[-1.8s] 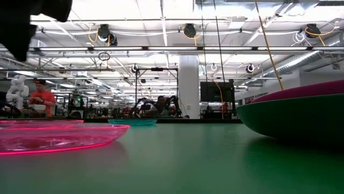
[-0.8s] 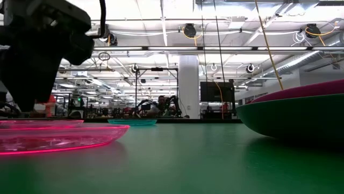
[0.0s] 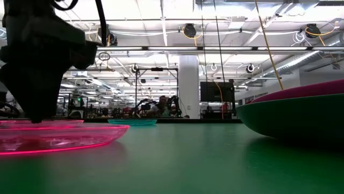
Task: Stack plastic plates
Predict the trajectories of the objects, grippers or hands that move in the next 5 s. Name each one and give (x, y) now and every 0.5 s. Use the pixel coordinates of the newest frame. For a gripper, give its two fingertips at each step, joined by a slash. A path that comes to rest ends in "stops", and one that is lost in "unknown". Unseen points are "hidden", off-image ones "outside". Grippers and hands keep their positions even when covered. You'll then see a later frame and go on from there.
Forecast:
translucent pink plastic plate: (47, 138) (58, 138) (68, 137) (95, 112) (147, 50) (179, 19) (198, 10) (216, 1) (215, 1) (208, 1) (207, 1)
robot's left gripper: (37, 122)/(48, 117) (30, 137)/(39, 134) (47, 129)/(47, 129) (66, 99)/(66, 99) (102, 66)/(103, 66) (157, 26)/(157, 26) (171, 12)/(171, 12) (183, 5)/(183, 4) (189, 3)/(189, 3) stops
robot's right gripper: outside outside outside outside outside outside outside outside outside outside outside/(248, 7)

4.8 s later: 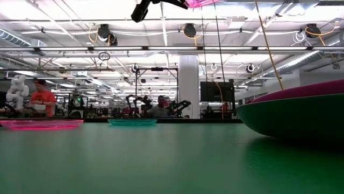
translucent pink plastic plate: (207, 1) (209, 2) (214, 3) hidden hidden hidden (324, 64) (325, 73) (328, 86) hidden hidden
robot's left gripper: (189, 4)/(189, 4) (189, 4)/(189, 4) (186, 8)/outside (185, 8)/outside (176, 15)/outside (174, 15)/outside (172, 11)/outside (169, 7)/outside (168, 7)/outside (159, 17)/(171, 1) (133, 35)/(146, 23)
robot's right gripper: outside/(254, 7) (240, 2)/(243, 4) (245, 2)/(246, 2) outside outside (328, 9)/(328, 9) outside (339, 67)/(338, 67) outside/(343, 90) outside (338, 50)/(338, 78)

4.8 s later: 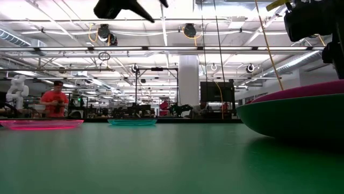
translucent teal plastic plate: (132, 122) (132, 122) (132, 122) (132, 122) (132, 122) (132, 122) (141, 122) (149, 121) (180, 77) (211, 29) (243, 4)
robot's left gripper: (156, 19)/(168, 4) (103, 50)/(111, 40) (101, 74)/(105, 70) (110, 99)/(118, 97) (115, 117)/(123, 115) (118, 124)/(125, 122) (121, 125)/(123, 124) (133, 118)/(133, 118) (162, 82)/(162, 81) (187, 41)/(187, 40) (201, 18)/(201, 18)
robot's right gripper: outside (316, 7)/(317, 45) outside/(297, 36) (280, 5)/(289, 38) (273, 8)/(284, 40) (274, 10)/(285, 42) (275, 11)/(285, 42) (275, 11)/(285, 42) outside/(281, 21) outside outside

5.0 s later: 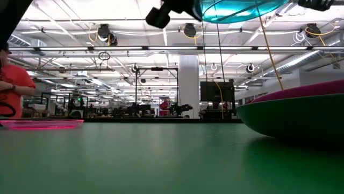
translucent teal plastic plate: (243, 4) (273, 2) (318, 23) (324, 46) hidden hidden hidden hidden hidden hidden hidden
robot's left gripper: (201, 18)/(201, 18) (229, 5)/(229, 5) (262, 32)/(262, 32) (276, 57)/(276, 57) (271, 64)/(283, 54) (195, 54)/(207, 47) (151, 78)/(158, 76) (124, 75)/(128, 75) (74, 77)/(79, 77) (61, 99)/(71, 103) (58, 120)/(69, 124)

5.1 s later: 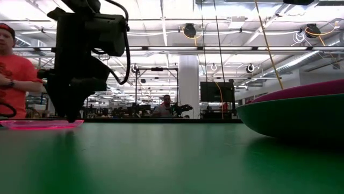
translucent pink plastic plate: (41, 124) (41, 124) (58, 119) (126, 71) (166, 25) (222, 4) (276, 17) (317, 52) (317, 89) hidden hidden
robot's left gripper: (62, 119)/(71, 123) (63, 128)/(67, 132) (74, 120)/(74, 121) (130, 62)/(131, 62) (158, 10)/(158, 10) outside outside (295, 17)/(295, 17) (307, 24)/(313, 20) (244, 26)/(260, 1) (113, 46)/(120, 39)

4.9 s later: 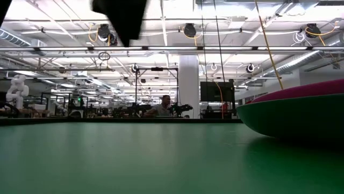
translucent teal plastic plate: hidden hidden hidden hidden hidden hidden hidden (144, 29) (185, 8) hidden (206, 1)
robot's left gripper: (133, 47)/(142, 39) (60, 40)/(65, 38) outside outside outside outside outside (82, 40)/(82, 40) outside outside outside
robot's right gripper: outside outside outside outside outside outside outside outside outside outside outside/(267, 0)

